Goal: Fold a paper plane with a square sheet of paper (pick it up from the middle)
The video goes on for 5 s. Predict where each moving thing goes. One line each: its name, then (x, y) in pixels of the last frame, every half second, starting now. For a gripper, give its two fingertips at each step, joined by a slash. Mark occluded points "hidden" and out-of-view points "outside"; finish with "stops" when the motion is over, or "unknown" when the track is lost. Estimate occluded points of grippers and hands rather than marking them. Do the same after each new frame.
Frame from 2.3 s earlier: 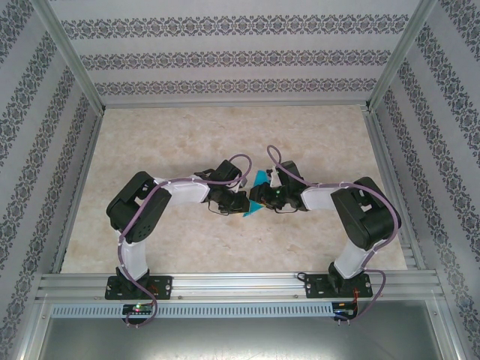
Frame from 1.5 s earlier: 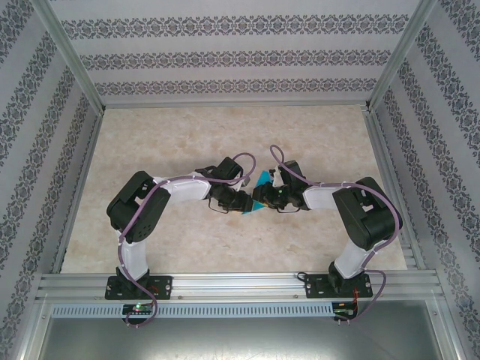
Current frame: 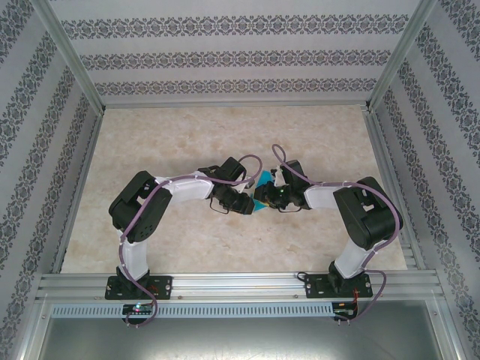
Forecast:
robot's left gripper: (244, 210)/(251, 212) (245, 209)/(251, 211) (249, 209)/(253, 211) (249, 210)/(252, 211) (250, 210)/(252, 211) (252, 211)/(254, 212) (255, 207)/(258, 208) stops
robot's right gripper: (254, 197)/(258, 200) (253, 198)/(258, 201) (253, 197)/(258, 200) (253, 198)/(258, 200) (255, 197)/(260, 200) (264, 197)/(269, 200) (268, 199)/(273, 202) stops

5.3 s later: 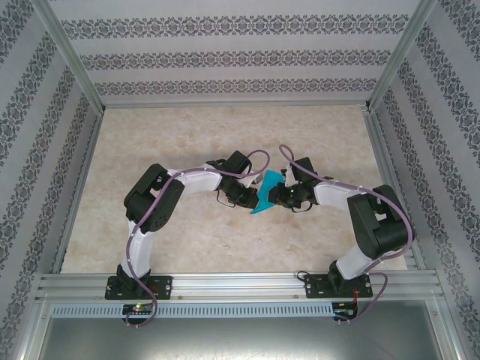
robot's left gripper: (254, 207)/(256, 208) (254, 207)/(256, 208) (254, 207)/(256, 208) (251, 208)/(254, 209) (256, 203)/(259, 204) (256, 212)/(259, 212) (255, 213)/(258, 214) (255, 213)/(257, 214) (255, 213)/(258, 214) (256, 212)/(259, 213) (252, 217)/(255, 217)
robot's right gripper: (269, 199)/(273, 201) (263, 201)/(266, 202) (262, 203)/(265, 205) (263, 204)/(264, 205) (263, 205)/(264, 205) (263, 205)/(264, 205) (263, 205)/(263, 205) (269, 201)/(270, 202) (276, 201)/(277, 202) (282, 200)/(283, 200) (284, 199)/(285, 200)

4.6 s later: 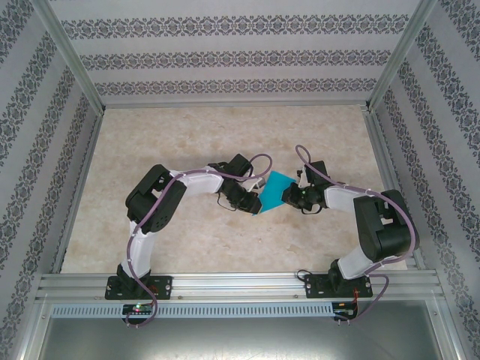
robot's left gripper: (256, 213)/(258, 214) (251, 217)/(253, 218) (249, 216)/(252, 216) (259, 200)/(262, 201) (257, 204)/(259, 205) stops
robot's right gripper: (283, 199)/(285, 200) (284, 199)/(285, 200) (280, 196)/(281, 197) (278, 196)/(280, 197) (279, 189)/(284, 192) (279, 197)/(284, 200) (276, 196)/(281, 200) (273, 192)/(278, 196) (272, 194)/(276, 198) (274, 193)/(279, 197) (273, 199)/(279, 204)

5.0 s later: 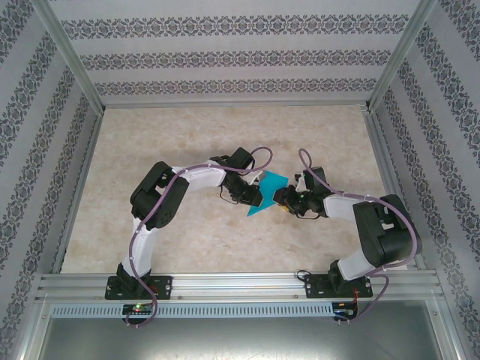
robot's right gripper: (273, 199)/(279, 204) (271, 194)/(276, 199) (269, 192)/(273, 197) (267, 196)/(271, 201) (269, 199)/(271, 201) (272, 200)/(272, 201) (271, 201)/(271, 202) (267, 199)/(268, 201) (264, 198)/(264, 198) (261, 192)/(261, 192) (260, 193)/(260, 193)

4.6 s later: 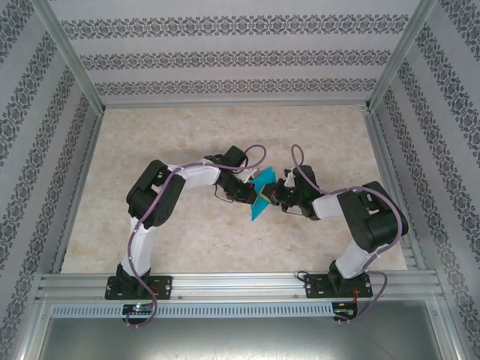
robot's left gripper: (253, 204)/(255, 204) (253, 203)/(255, 204) (253, 204)/(254, 204) (252, 197)/(254, 197) (250, 198)/(251, 198) (250, 199)/(252, 199) (251, 199)/(252, 199) (251, 199)/(252, 199) (251, 199)/(251, 199) (248, 186)/(253, 186) (247, 185)/(254, 184)

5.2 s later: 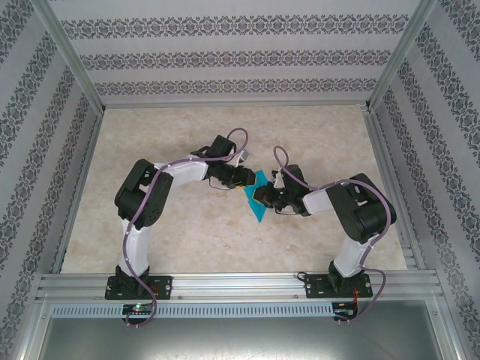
robot's left gripper: (248, 185)/(255, 184) (250, 183)/(257, 182) (254, 184)/(255, 183) (251, 183)/(252, 183) (250, 184)/(250, 183) (249, 184)/(250, 184) (250, 184)/(251, 184) (250, 185)/(250, 185) (238, 181)/(245, 180) (245, 201)/(248, 201) (250, 207)/(251, 207)
robot's right gripper: (252, 197)/(253, 197) (252, 200)/(253, 200) (252, 200)/(253, 201) (253, 199)/(257, 201) (258, 210)/(263, 210) (263, 205)/(268, 204) (263, 209)/(267, 208) (262, 210)/(263, 210) stops

